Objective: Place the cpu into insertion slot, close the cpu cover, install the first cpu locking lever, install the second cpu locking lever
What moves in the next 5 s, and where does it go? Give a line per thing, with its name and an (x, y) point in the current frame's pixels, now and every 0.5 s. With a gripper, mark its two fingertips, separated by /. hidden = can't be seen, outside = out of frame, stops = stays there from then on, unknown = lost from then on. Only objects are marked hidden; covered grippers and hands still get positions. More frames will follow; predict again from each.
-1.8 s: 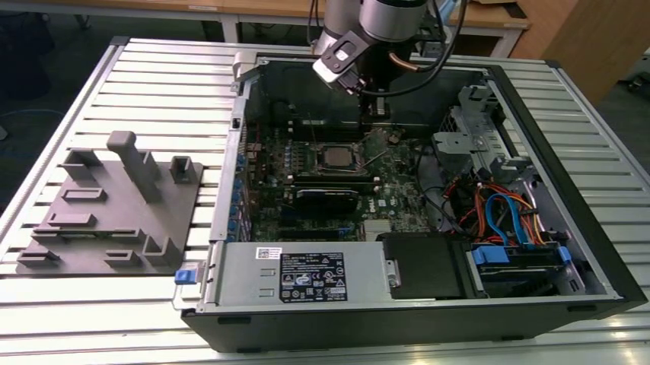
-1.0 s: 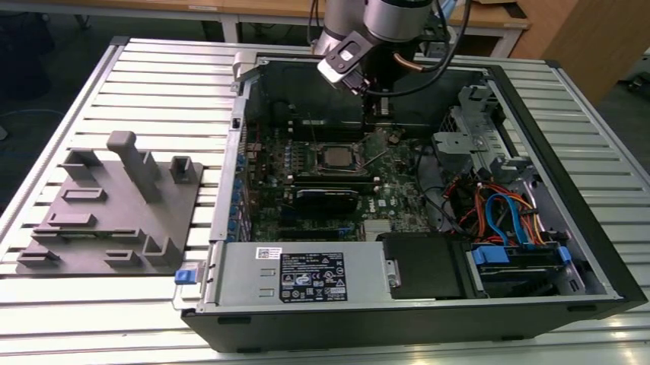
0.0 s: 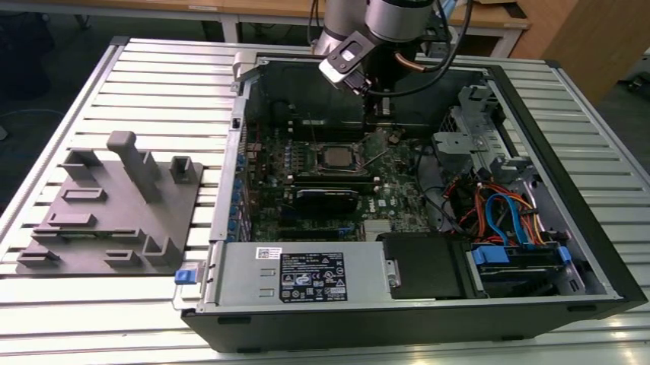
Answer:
gripper: (366, 138)/(366, 138) (366, 138)/(366, 138) (367, 138)/(367, 138) (369, 138)/(369, 138) (371, 138)/(371, 138) (373, 138)/(373, 138) (374, 138)/(374, 138) (379, 138)/(378, 138) stops

